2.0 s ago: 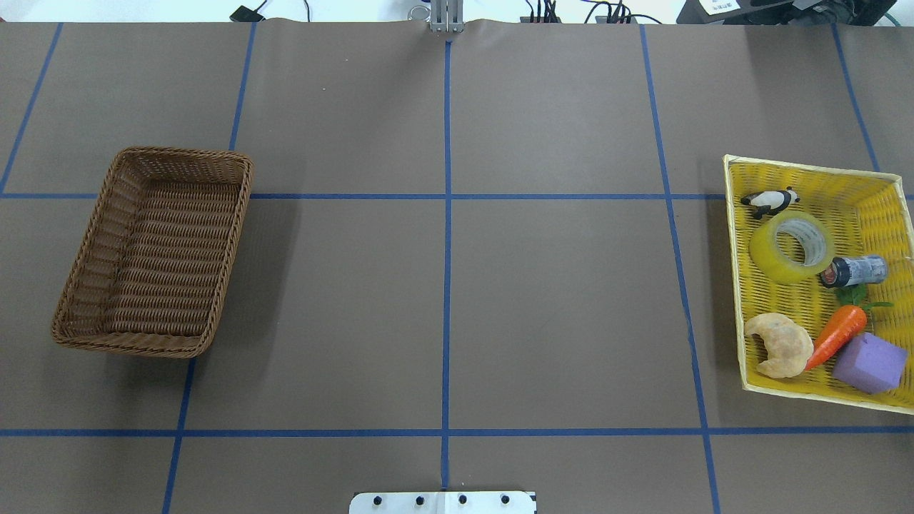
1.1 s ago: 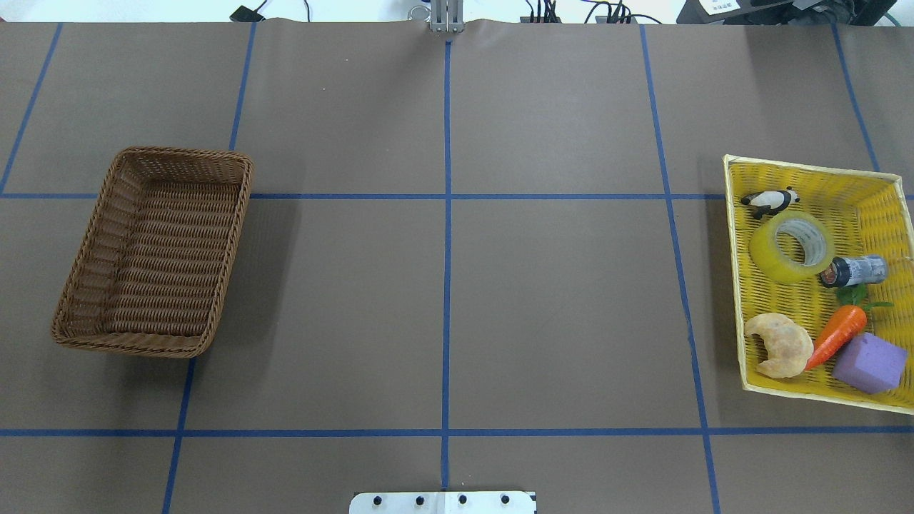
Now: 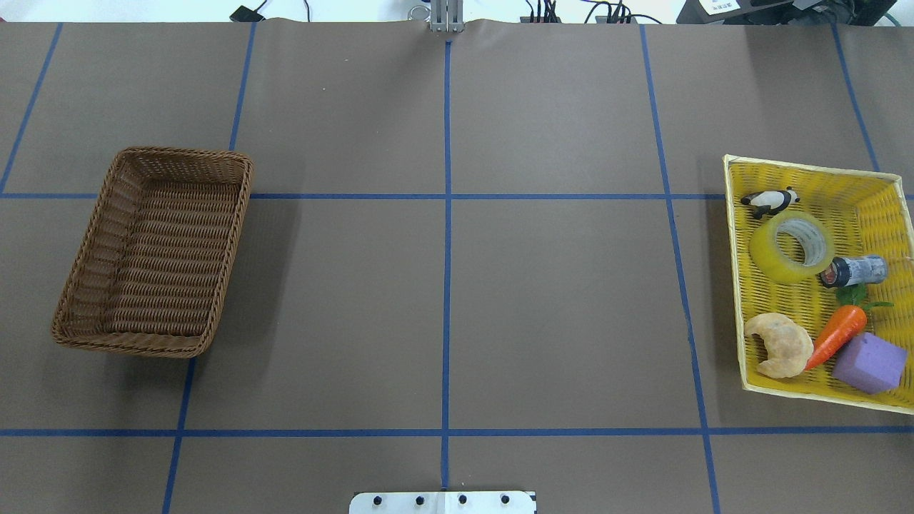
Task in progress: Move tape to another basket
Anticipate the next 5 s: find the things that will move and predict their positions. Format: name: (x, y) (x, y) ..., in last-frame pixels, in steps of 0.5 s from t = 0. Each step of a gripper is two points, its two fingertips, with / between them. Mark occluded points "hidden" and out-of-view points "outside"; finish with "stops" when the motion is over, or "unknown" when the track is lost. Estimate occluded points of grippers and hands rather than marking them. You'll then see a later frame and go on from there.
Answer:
yellow tape roll: (791, 247) (791, 247) (791, 247) (791, 247) (791, 247) (791, 247) (791, 247) (791, 245) (792, 228) (793, 210) (778, 185)
robot's right gripper: outside outside outside outside (858, 207)/(889, 183) (821, 222)/(849, 196) (806, 232)/(834, 208) (796, 246)/(823, 222) (798, 245)/(815, 230) (810, 215)/(817, 209) (799, 176)/(806, 171)

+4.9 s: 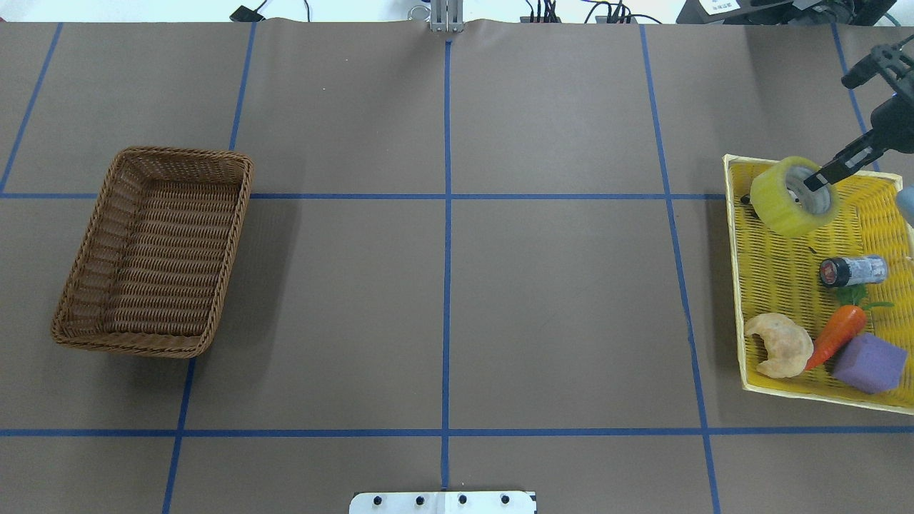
yellow tape roll: (794, 197) (722, 145) (632, 153) (539, 172) (478, 189) (444, 204) (421, 223) (401, 246) (397, 258) stops
robot's left gripper: outside outside outside outside outside/(23, 48) (144, 71)/(146, 19) (226, 115)/(227, 55) (329, 173)/(334, 102) (340, 195)/(339, 116) (353, 224)/(352, 148) (372, 252)/(373, 177)
robot's right gripper: (806, 186)/(813, 181) (743, 136)/(751, 134) (651, 137)/(661, 136) (546, 174)/(555, 175) (495, 195)/(503, 199) (462, 212)/(469, 217) (443, 236)/(449, 240) (418, 254)/(424, 258) (415, 266)/(421, 269) stops

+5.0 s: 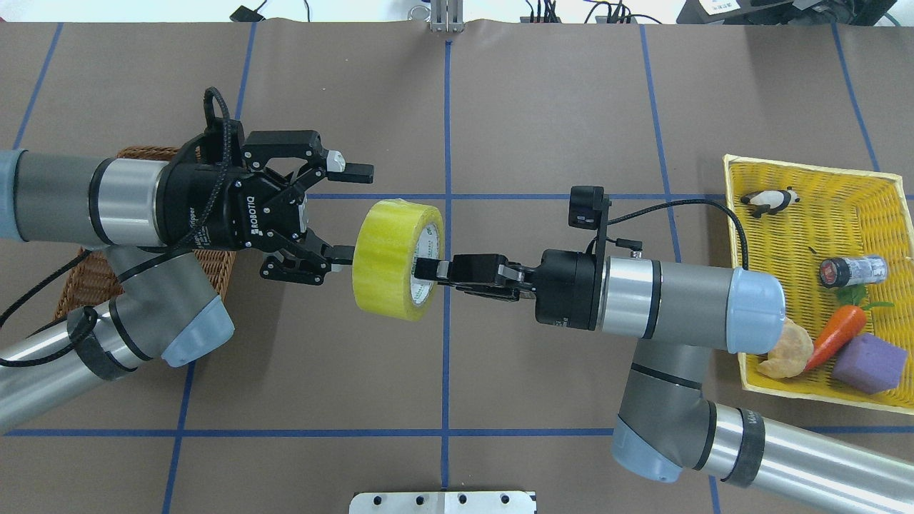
yellow tape roll: (398, 258) (398, 259) (398, 263) (398, 268) (398, 273) (387, 242) (375, 210) (353, 172) (239, 78) (139, 24) (72, 59)
robot's left gripper: (373, 252)/(373, 177) (385, 253)/(383, 176) (397, 255)/(395, 182) (407, 241)/(407, 201) (413, 240)/(413, 221) (412, 242)/(413, 224) (407, 233)/(407, 215) (370, 139)/(371, 122) (267, 28)/(273, 16) outside (88, 36)/(101, 32)
robot's right gripper: (416, 267)/(421, 271) (417, 268)/(422, 271) (417, 268)/(422, 271) (416, 267)/(421, 271) (415, 260)/(428, 272) (439, 238)/(457, 259) (562, 163)/(581, 184) (686, 91)/(709, 113) (766, 49)/(789, 65) (831, 30)/(866, 37) (892, 57)/outside

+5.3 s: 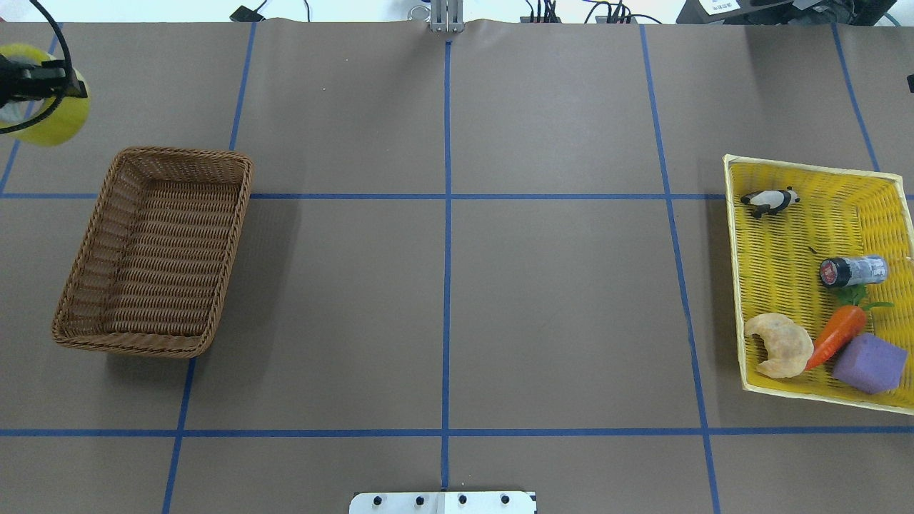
yellow tape roll: (37, 94) (66, 186) (125, 234) (141, 242) (167, 260) stops
robot's left gripper: (66, 89)/(82, 87) (99, 181)/(115, 180) (159, 232)/(174, 231) (169, 234)/(184, 233) (153, 230)/(199, 228) (105, 191)/(164, 193) outside/(31, 162) outside outside outside outside
robot's right gripper: (911, 85)/outside outside outside outside outside outside outside outside outside outside outside

